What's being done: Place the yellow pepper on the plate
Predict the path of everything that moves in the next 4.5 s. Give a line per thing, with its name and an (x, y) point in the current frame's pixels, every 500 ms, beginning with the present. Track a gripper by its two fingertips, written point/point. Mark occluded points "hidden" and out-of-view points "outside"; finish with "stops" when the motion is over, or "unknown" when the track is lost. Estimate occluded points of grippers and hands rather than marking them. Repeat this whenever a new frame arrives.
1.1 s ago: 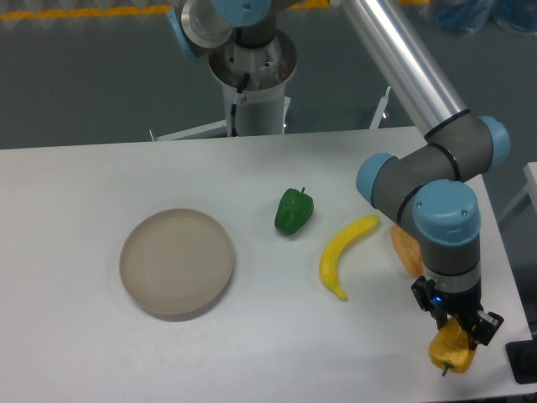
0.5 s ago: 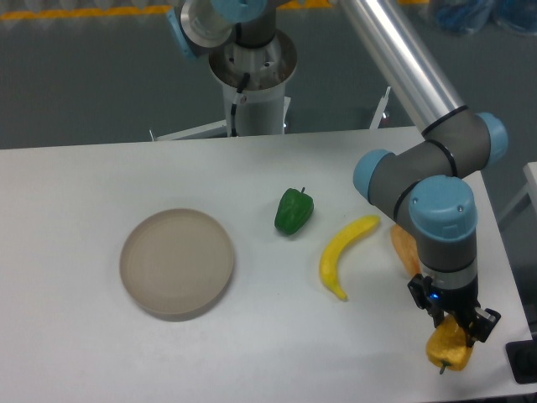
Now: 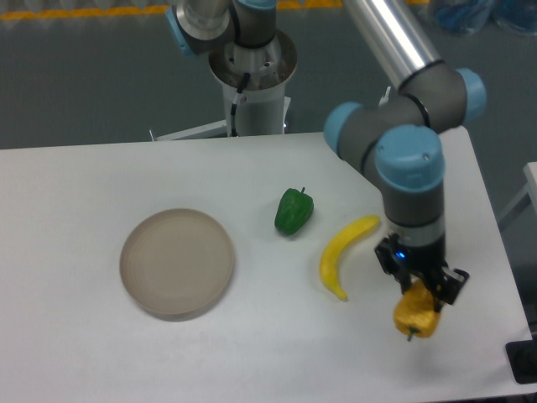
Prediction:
yellow pepper: (418, 311) (314, 272) (232, 256) (195, 255) (189, 258) stops
gripper: (436, 307)/(417, 297) (320, 264)/(300, 259) (231, 242)/(213, 240) (203, 250)/(187, 245) (200, 252)/(184, 246) (201, 253)/(182, 246) (211, 255)/(171, 241) (228, 255)/(185, 241) (350, 254)/(303, 239) (378, 253)/(334, 233)

